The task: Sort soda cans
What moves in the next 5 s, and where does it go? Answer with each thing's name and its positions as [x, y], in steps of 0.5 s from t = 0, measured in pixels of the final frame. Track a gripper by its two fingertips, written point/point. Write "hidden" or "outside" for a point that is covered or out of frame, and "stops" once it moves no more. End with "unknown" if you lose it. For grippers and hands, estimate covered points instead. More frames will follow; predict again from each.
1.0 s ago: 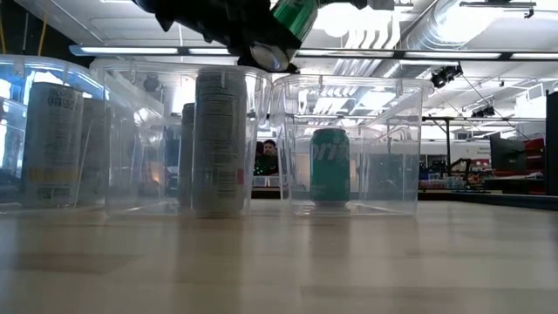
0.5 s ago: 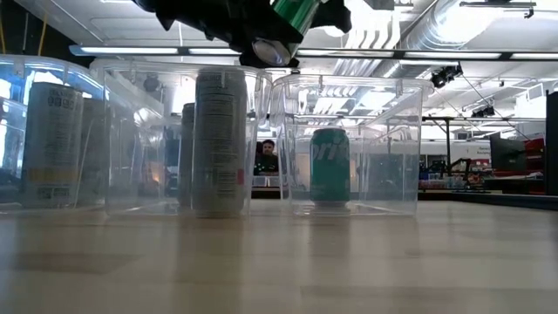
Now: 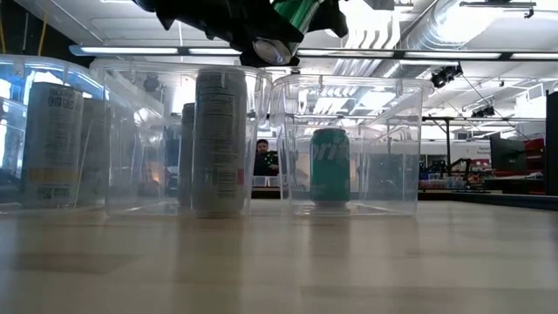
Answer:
green Sprite can: [292, 16] [319, 52] [342, 87] [357, 120] [372, 153] [375, 162] stops
clear plastic bin: [350, 144] [350, 144] [352, 143] [358, 140] [363, 137] [358, 144] stops
robot's left gripper: [300, 58]/[303, 36] [264, 72]/[266, 48] outside [226, 11]/outside [224, 8]/outside outside outside outside outside [166, 33]/[166, 33] [167, 40]/[167, 40]
robot's right gripper: [276, 1]/[287, 30] [319, 14]/[330, 36] [329, 93]/[343, 111] [336, 137]/[352, 146] [330, 134]/[355, 149] [310, 100]/[334, 122] [300, 8]/[314, 30] [345, 20]/[345, 20] [369, 15]/[369, 15] outside [420, 20]/[420, 20]

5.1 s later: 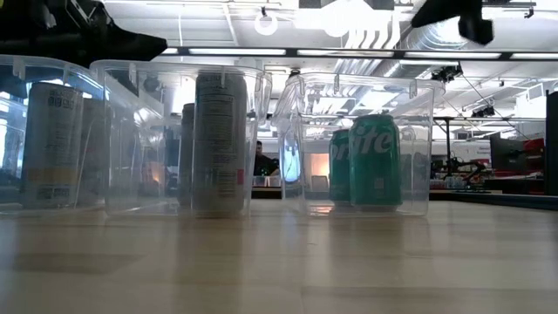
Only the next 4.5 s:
robot's left gripper: [167, 42]/[167, 42] [167, 44]/[167, 44] [167, 44]/[167, 44] [167, 44]/[167, 44] [142, 21]/[142, 21] outside [128, 6]/[128, 6] stops
robot's right gripper: [412, 25]/[412, 25] [410, 69]/[410, 69] [417, 81]/[417, 81] [428, 136]/[428, 136] [430, 76]/[430, 76] [425, 93]/[425, 93] stops

